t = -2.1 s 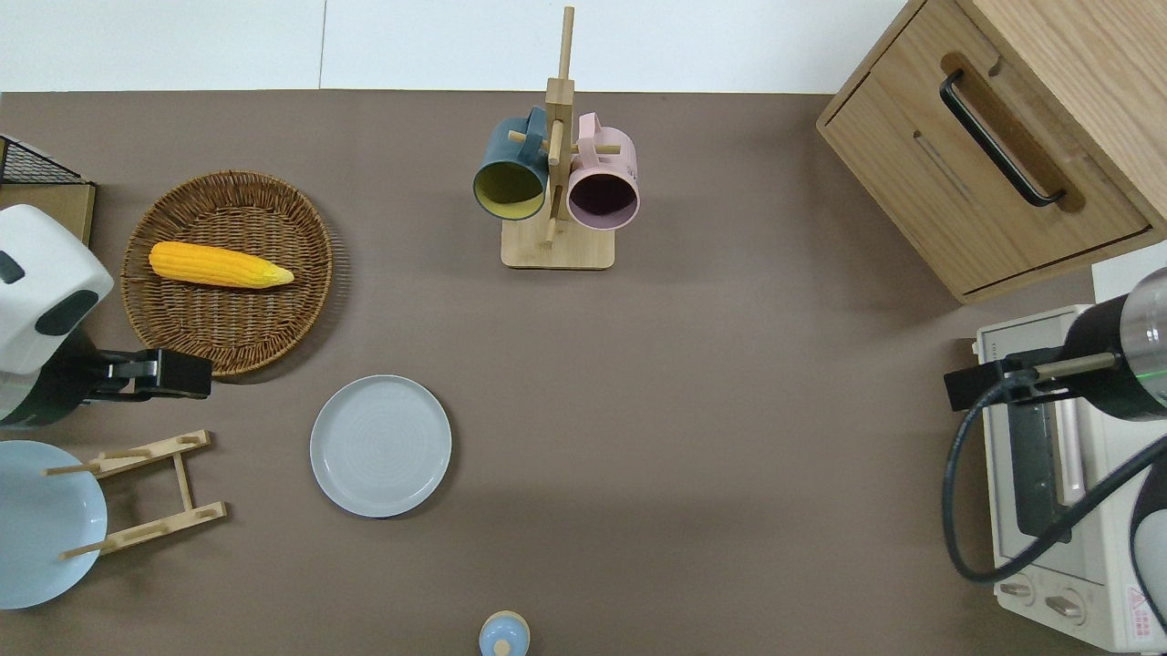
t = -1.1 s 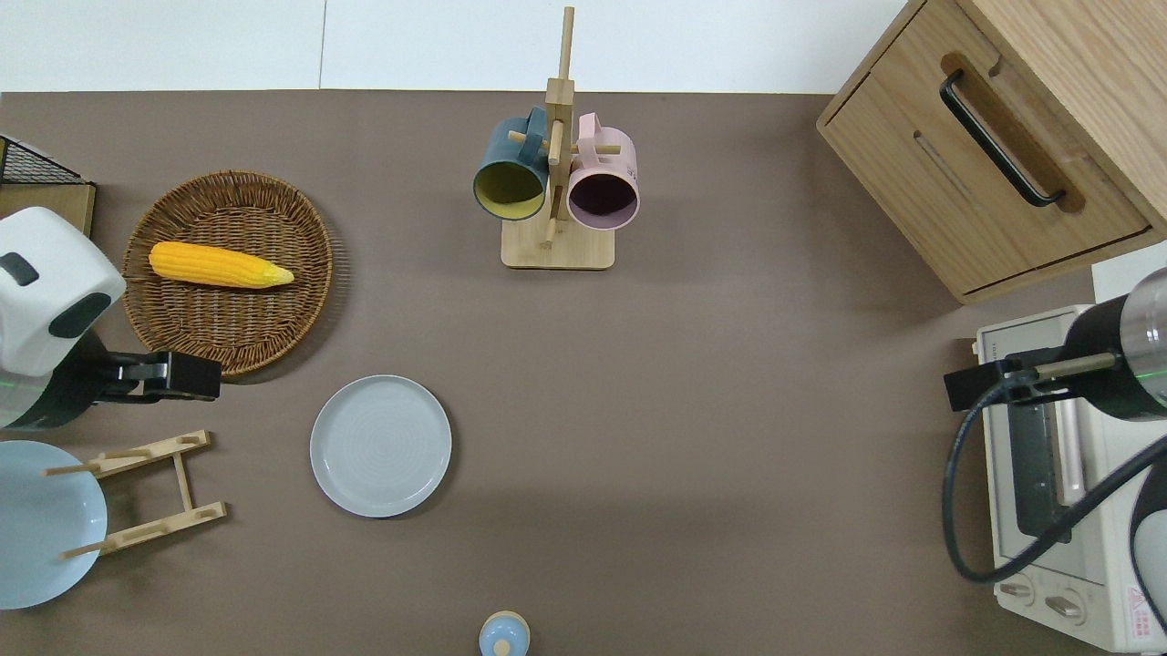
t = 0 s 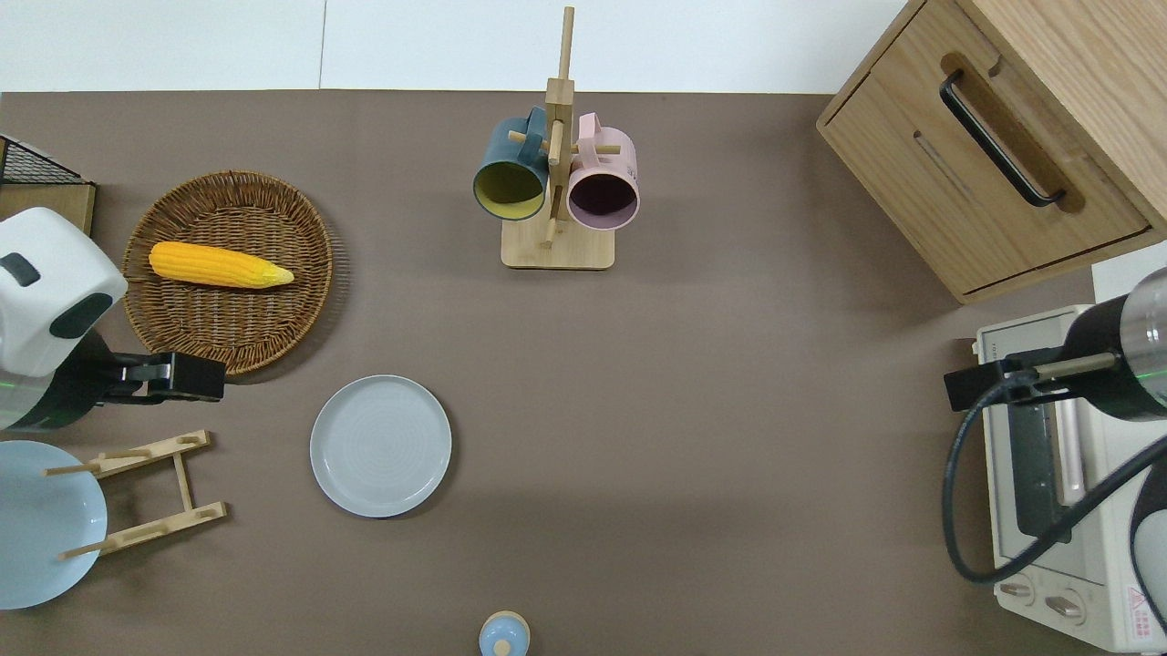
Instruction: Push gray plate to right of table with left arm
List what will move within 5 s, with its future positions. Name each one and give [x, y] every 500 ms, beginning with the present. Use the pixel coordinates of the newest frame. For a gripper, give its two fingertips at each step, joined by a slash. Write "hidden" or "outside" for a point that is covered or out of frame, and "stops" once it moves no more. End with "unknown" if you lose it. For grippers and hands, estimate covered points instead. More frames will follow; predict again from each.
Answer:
gray plate: [381, 446] [381, 446] [381, 446] [381, 446] [381, 446] [381, 446] [381, 446] [380, 447] [388, 451] [405, 457] [467, 461]
robot's left gripper: [215, 391]/[106, 396] [221, 390]/[118, 399] [233, 406]/[145, 419] [285, 421]/[212, 433] [314, 439]/[247, 455] [326, 457]/[264, 473] [334, 472]/[279, 487] [337, 474]/[294, 485] [319, 475]/[317, 475] [335, 474]/[332, 474] [405, 479]/[403, 480]

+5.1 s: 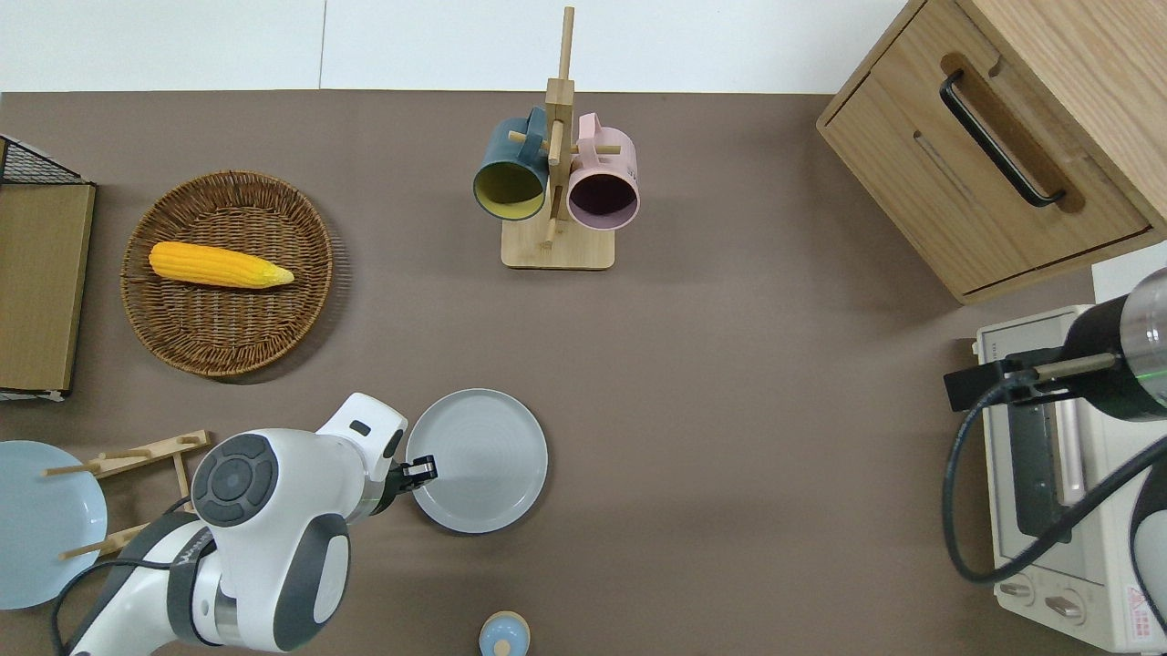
gray plate: [476, 461] [539, 461] [602, 461] [659, 461] [683, 465] stops
robot's left gripper: [414, 481]/[411, 481] [482, 478]/[480, 479] [548, 489]/[546, 490] [605, 489]/[602, 490] [627, 493]/[625, 494] [650, 488]/[615, 502] [629, 469]/[564, 486] [499, 428]/[426, 437] [382, 383]/[302, 395] [262, 378]/[165, 391] [211, 407]/[104, 416]

